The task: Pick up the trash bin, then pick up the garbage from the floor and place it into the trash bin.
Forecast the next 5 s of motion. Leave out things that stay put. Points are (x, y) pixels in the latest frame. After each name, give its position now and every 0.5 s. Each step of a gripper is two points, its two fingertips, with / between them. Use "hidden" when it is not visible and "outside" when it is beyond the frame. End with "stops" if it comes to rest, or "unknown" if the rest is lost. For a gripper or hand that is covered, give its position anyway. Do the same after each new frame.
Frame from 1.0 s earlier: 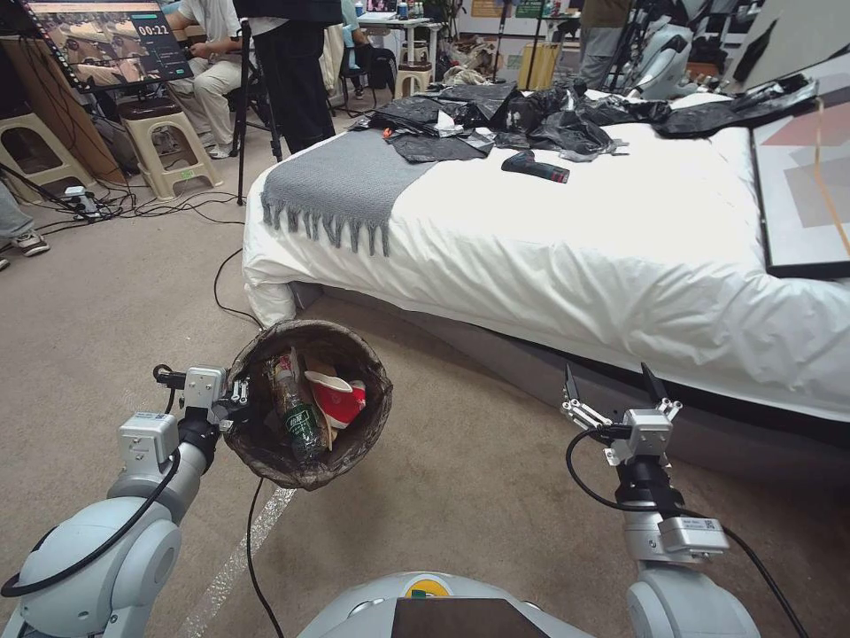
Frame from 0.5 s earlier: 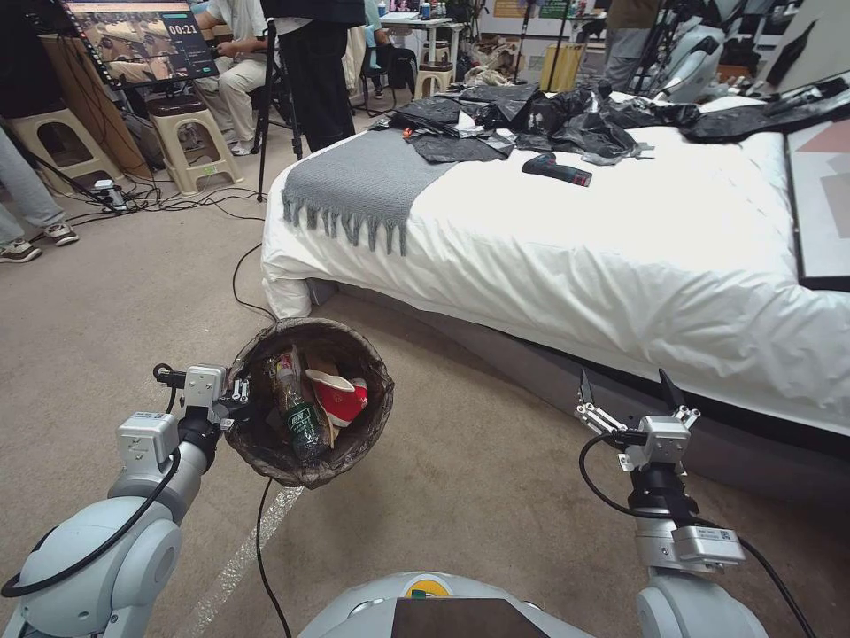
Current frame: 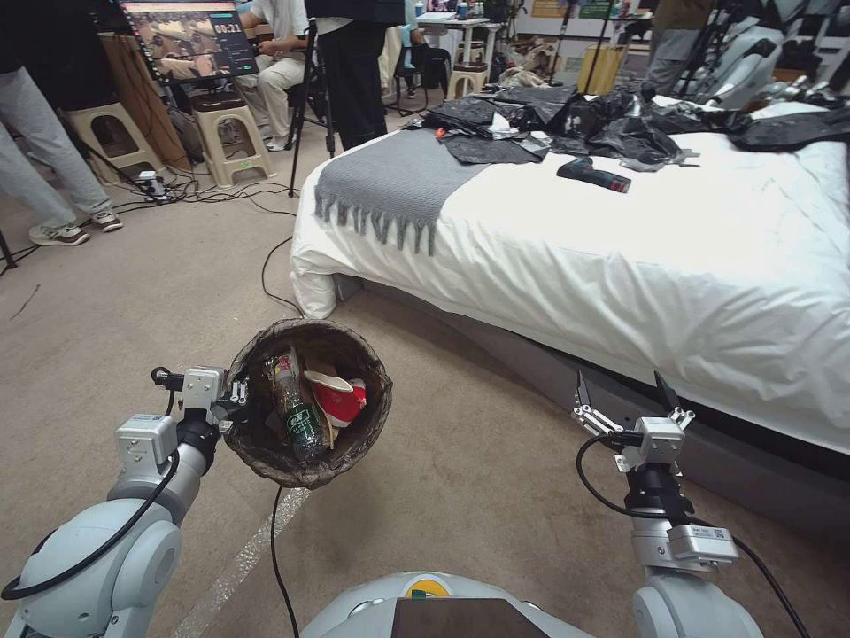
robot's left gripper: (248, 360)/(249, 360) (247, 361)/(247, 361) (247, 363)/(247, 363) (247, 364)/(247, 364) (248, 365)/(248, 365) (245, 369)/(246, 369) (238, 371)/(239, 371) (239, 372)/(240, 372) (240, 371)/(240, 371) (243, 376)/(243, 376) (250, 385)/(251, 384)

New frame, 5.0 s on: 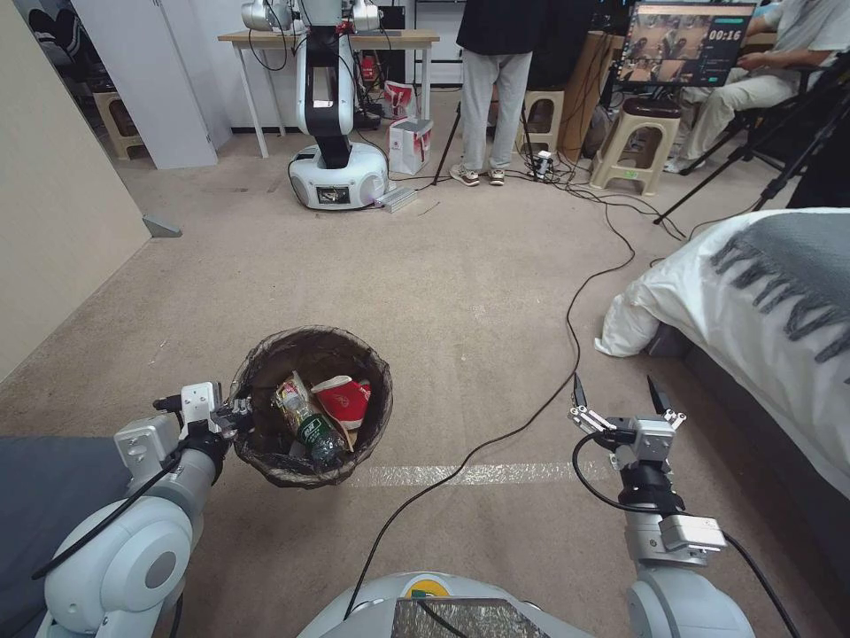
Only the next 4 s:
trash bin with black liner: (313, 409) (321, 428) (329, 442) (337, 451) (338, 456) (329, 458) (319, 459) stops
robot's left gripper: (250, 385)/(251, 384) (262, 402)/(263, 402) (282, 422)/(283, 422) (291, 428)/(291, 428) (287, 432)/(290, 431) (271, 432)/(302, 423) (249, 423)/(300, 409) (203, 366)/(264, 357) (181, 364)/(252, 360)
robot's right gripper: (648, 378)/(578, 375) (628, 377)/(561, 375) (627, 376)/(561, 372) (628, 373)/(562, 369) (626, 372)/(561, 369) (628, 371)/(561, 367) (627, 368)/(561, 364) (628, 366)/(563, 361) (633, 378)/(566, 372)

